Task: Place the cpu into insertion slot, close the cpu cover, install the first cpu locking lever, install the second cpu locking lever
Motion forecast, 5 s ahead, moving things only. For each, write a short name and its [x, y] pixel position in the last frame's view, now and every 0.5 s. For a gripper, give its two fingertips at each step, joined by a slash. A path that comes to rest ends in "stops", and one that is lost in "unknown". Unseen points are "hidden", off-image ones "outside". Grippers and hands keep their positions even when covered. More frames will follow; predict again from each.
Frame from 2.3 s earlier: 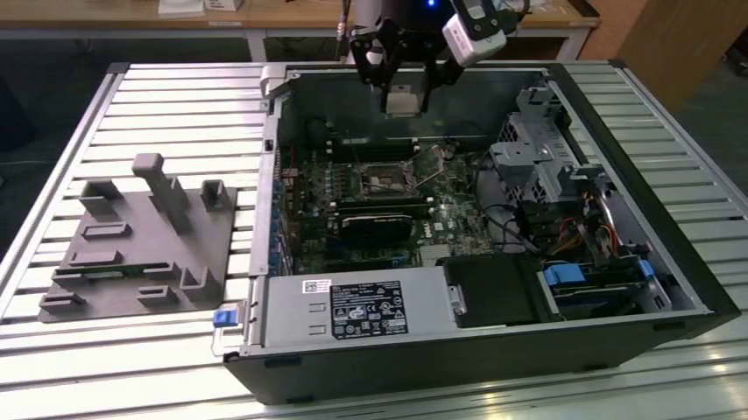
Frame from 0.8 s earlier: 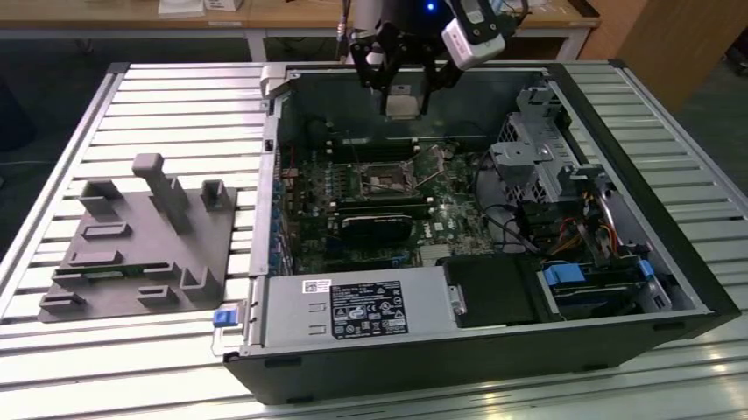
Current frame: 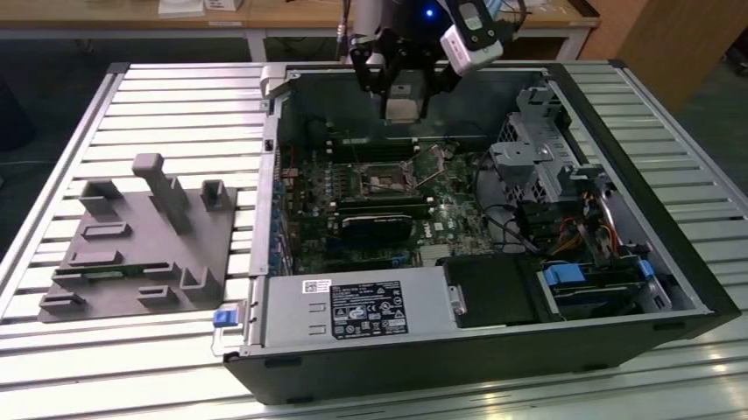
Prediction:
silver square CPU: [402, 111] [401, 113] [401, 119] [400, 123] [400, 128] [399, 132] [399, 136] [398, 141] [397, 146] stops
gripper: [417, 126]/[384, 126] [416, 130]/[384, 130] [416, 134]/[384, 134] [415, 138]/[383, 139] [414, 142]/[383, 143] [414, 145]/[383, 146] [413, 148]/[382, 149] [412, 152]/[382, 153] [412, 157]/[382, 158] [411, 160]/[381, 161] [410, 163]/[381, 164]

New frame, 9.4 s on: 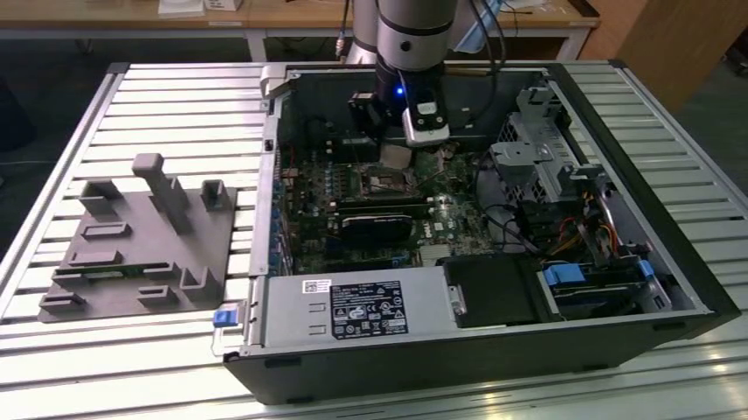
gripper: [410, 172]/[383, 164] [411, 173]/[384, 164] [411, 174]/[385, 163] [412, 175]/[387, 163] [412, 176]/[388, 163] [412, 178]/[390, 162] [412, 179]/[391, 162] [412, 181]/[393, 163] stops

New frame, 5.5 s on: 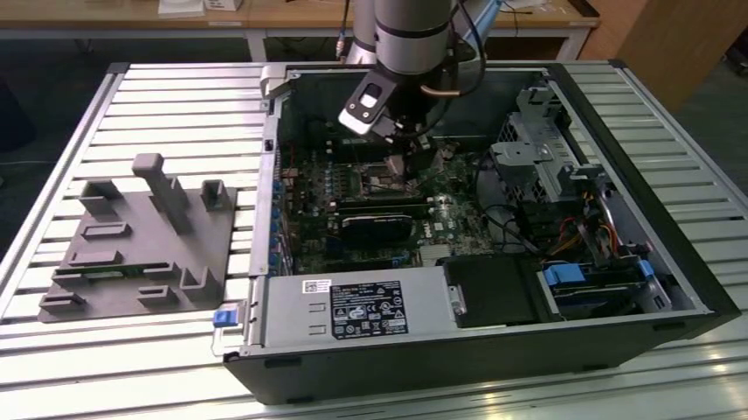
gripper: [409, 186]/[400, 164] [408, 187]/[401, 166] [407, 188]/[402, 166] [405, 189]/[400, 167] [403, 190]/[398, 168] [401, 189]/[396, 168] [399, 189]/[394, 168] [396, 189]/[392, 168] [395, 190]/[390, 169] stops

